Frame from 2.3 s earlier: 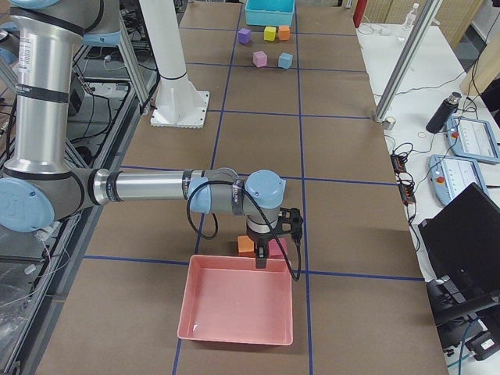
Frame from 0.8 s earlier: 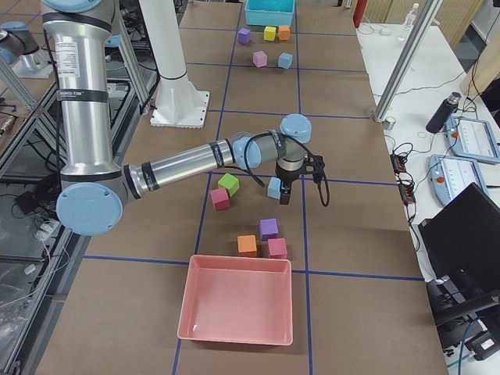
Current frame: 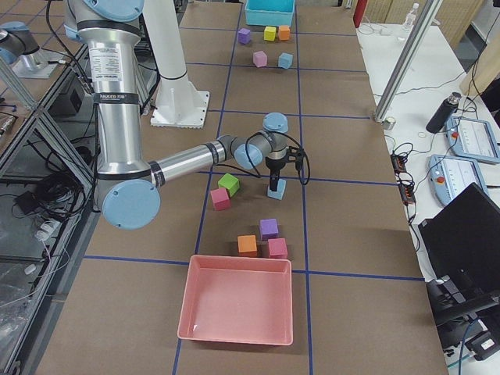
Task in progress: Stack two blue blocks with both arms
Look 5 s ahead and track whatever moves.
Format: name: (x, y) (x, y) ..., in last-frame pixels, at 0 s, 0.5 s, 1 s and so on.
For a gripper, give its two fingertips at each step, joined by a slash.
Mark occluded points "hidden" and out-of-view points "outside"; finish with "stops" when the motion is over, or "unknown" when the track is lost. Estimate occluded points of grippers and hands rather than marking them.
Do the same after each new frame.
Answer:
light blue block: (276, 188) (277, 187) (277, 184) (276, 154) (276, 125) (275, 100) (272, 103) (270, 107) stops
robot's left gripper: outside outside outside outside outside outside outside outside outside outside (305, 3)/(299, 10)
robot's right gripper: (276, 175)/(274, 192) (275, 180)/(273, 196) (276, 180)/(275, 190) (281, 138)/(282, 148) (278, 105)/(279, 114) (272, 99)/(271, 106) (269, 103)/(268, 109) (268, 106)/(268, 113) (269, 100)/(269, 111) (282, 88)/(281, 100) (301, 111)/(303, 126)

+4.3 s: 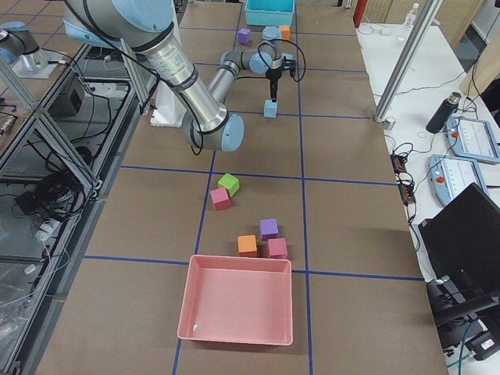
light blue block: (285, 60) (285, 60) (285, 60) (285, 60) (285, 60) (285, 60) (285, 60) (286, 60) (286, 60) (285, 64) (278, 78)
robot's left gripper: outside outside/(299, 3) (304, 16)/(298, 22) (299, 33)/(293, 40) (295, 48)/(288, 56) (291, 52)/(286, 59) (289, 54)/(284, 62) (289, 58)/(284, 65) (287, 61)/(284, 65) (289, 65)/(288, 69) (284, 82)/(285, 87)
robot's right gripper: (276, 89)/(275, 101) (296, 99)/(297, 113) (302, 143)/(307, 160) (278, 205)/(286, 227) (258, 227)/(264, 253) (258, 228)/(263, 254) (257, 229)/(262, 254) stops

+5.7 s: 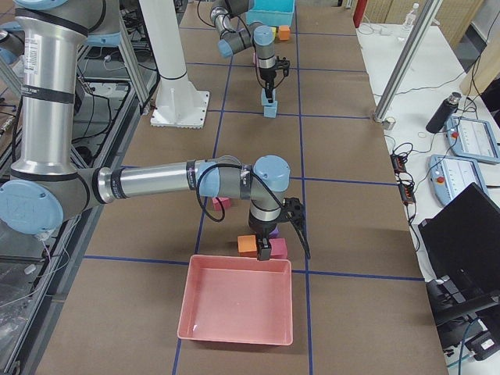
robot's left gripper: (271, 97)/(270, 103) (271, 100)/(270, 107) (272, 97)/(271, 104) (275, 95)/(274, 102) (276, 96)/(275, 103) (275, 97)/(274, 104) (274, 97)/(273, 104) (274, 98)/(273, 105) (275, 96)/(273, 105) (280, 84)/(279, 94) (291, 56)/(288, 65)

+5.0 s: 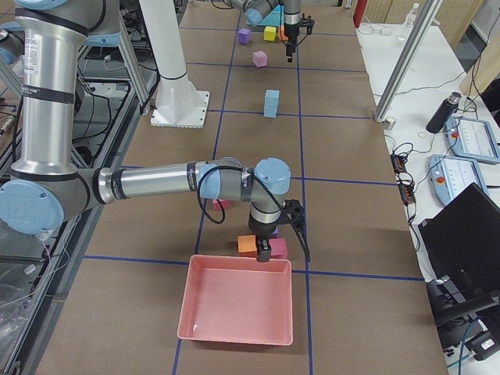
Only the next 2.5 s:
robot's left gripper: (291, 54)/(288, 63) (299, 22)/(294, 30) outside/(287, 3) outside stops

